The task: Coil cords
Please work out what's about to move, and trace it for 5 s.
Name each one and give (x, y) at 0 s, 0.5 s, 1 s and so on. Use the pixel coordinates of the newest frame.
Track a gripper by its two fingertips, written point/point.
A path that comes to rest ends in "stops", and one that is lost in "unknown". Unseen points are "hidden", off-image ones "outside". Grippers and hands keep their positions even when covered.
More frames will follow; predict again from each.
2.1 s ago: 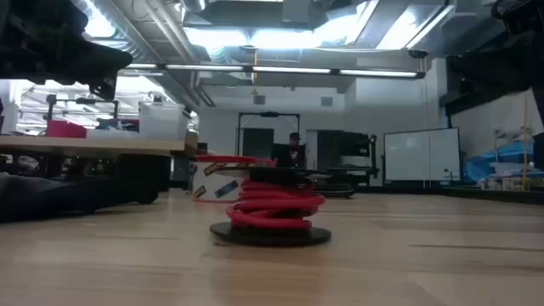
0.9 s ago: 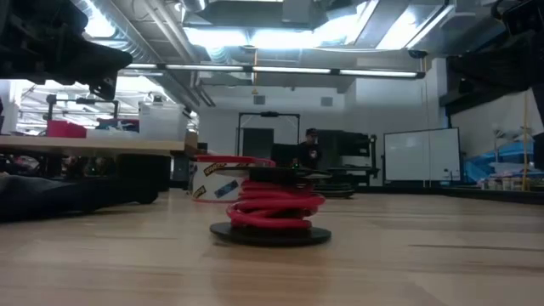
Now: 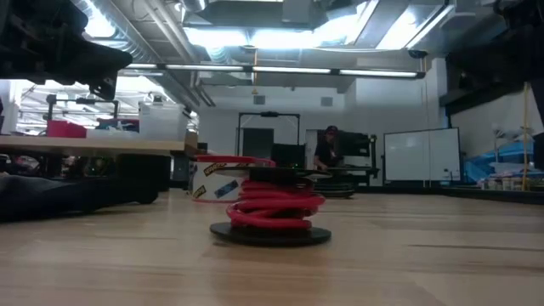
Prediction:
robot's left gripper: (131, 62)/(131, 62) outside (146, 34)/(144, 29) (155, 58)/(149, 42) (155, 61)/(149, 44) (155, 60)/(149, 45) (155, 65)/(149, 50) (142, 116)/(138, 104) stops
robot's right gripper: (450, 58)/(445, 60) (445, 5)/(441, 10) (410, 21)/(407, 26) (337, 38)/(337, 42) (297, 63)/(297, 66) (273, 114)/(274, 116) (271, 117)/(271, 118) (261, 105)/(263, 108) (291, 103)/(298, 137) (290, 156)/(298, 195) (289, 152)/(296, 194)

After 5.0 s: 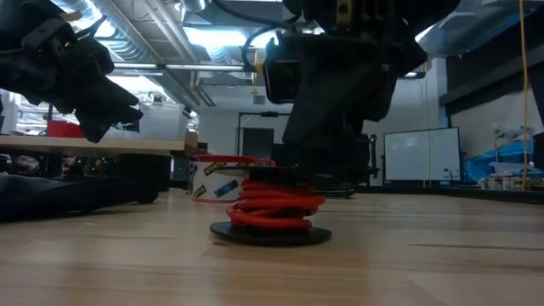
black spool of red cord: (271, 207) (267, 207) (264, 208) (233, 184) (203, 159) (169, 110) (129, 24) (139, 22) (155, 50) (171, 77) (173, 75)
robot's left gripper: (141, 118)/(136, 106) (141, 118)/(136, 106) (141, 118)/(136, 106) (141, 118)/(136, 106) (141, 118)/(136, 106) (142, 116)/(137, 105) (141, 119)/(139, 106) (141, 100)/(137, 85) (146, 102)/(142, 91) (153, 89)/(150, 80) (154, 91)/(152, 81)
robot's right gripper: (289, 152)/(296, 194) (290, 137)/(294, 188) (286, 167)/(292, 216) (273, 175)/(274, 187) (256, 156)/(256, 158) (203, 73)/(203, 74) (167, 9)/(167, 9) (170, 13)/(170, 13) (186, 56)/(186, 56) stops

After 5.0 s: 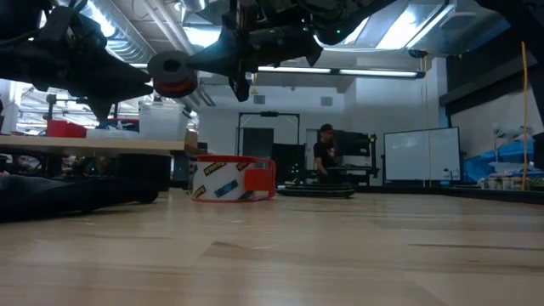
black spool of red cord: (173, 75) (181, 83) (173, 79) (170, 73) (170, 74) (169, 72) (168, 65) (168, 65) (166, 65) (158, 24) (170, 27)
robot's left gripper: (154, 91)/(152, 81) (146, 87)/(141, 74) (153, 73)/(150, 60) (154, 69)/(150, 56) (153, 70)/(150, 57) (153, 70)/(150, 57) (152, 62)/(152, 62) (152, 57)/(152, 57) (149, 55)/(149, 55) (137, 17)/(137, 17) (149, 16)/(149, 16)
robot's right gripper: (189, 59)/(189, 59) (200, 66)/(200, 66) (193, 63)/(193, 63) (188, 57)/(188, 57) (188, 58)/(188, 58) (186, 53)/(186, 53) (184, 47)/(185, 51) (187, 22)/(188, 37) (251, 52)/(248, 67) (278, 114)/(272, 127) (305, 51)/(298, 65)

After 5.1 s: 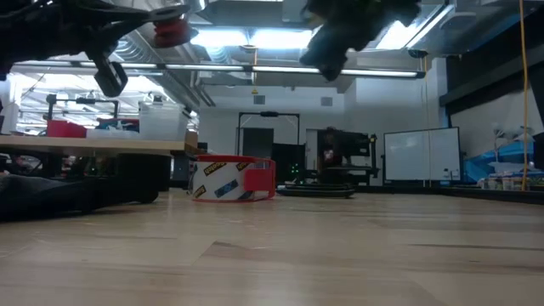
black spool of red cord: (173, 27) (205, 7) (256, 3) (269, 5) (286, 8) (297, 9) (296, 9) (294, 9) (294, 15) (292, 22) (291, 18)
robot's left gripper: (151, 18)/(151, 18) outside outside outside outside outside outside outside (277, 2)/(277, 2) (277, 1)/(277, 1) outside
robot's right gripper: (311, 47)/(305, 60) (314, 4)/(308, 20) (312, 6)/(307, 22) outside/(310, 15) outside/(309, 16) outside/(310, 16) outside/(312, 10) outside/(310, 14) outside/(314, 13) (321, 13)/(315, 28) (316, 14)/(312, 28)

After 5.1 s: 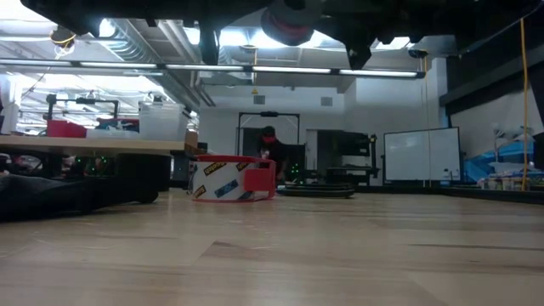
black spool of red cord: (291, 17) (293, 9) (293, 9) (292, 3) (292, 1) (282, 10) (280, 10) (281, 11) (266, 3) (247, 1) (247, 3)
robot's right gripper: (317, 13)/(312, 27) (317, 11)/(316, 12) (318, 8)/(316, 12) outside/(314, 6) outside (298, 16)/(298, 18) (298, 29)/(297, 29) (291, 44)/(291, 45) (301, 33)/(295, 45) (274, 12)/(273, 22) (273, 10)/(273, 20)

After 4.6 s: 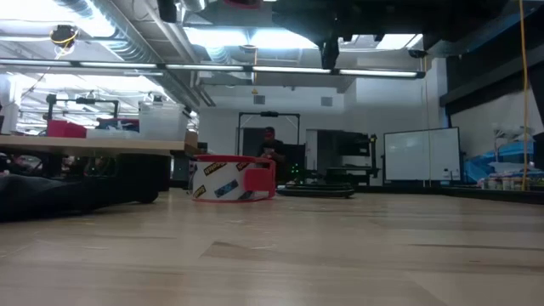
black spool of red cord: (243, 1) (247, 3) (250, 2) (253, 1) (254, 1) (255, 1) (251, 1) (240, 2) (228, 2) (217, 2) (210, 2)
robot's right gripper: (273, 9)/(273, 19) (273, 12)/(273, 22) (273, 10)/(273, 20) (273, 7)/(273, 18) (274, 1)/(273, 22) outside/(273, 25) (256, 2)/(257, 28) (260, 33)/(261, 48) (263, 42)/(263, 56) (263, 22)/(261, 39) outside/(258, 4)

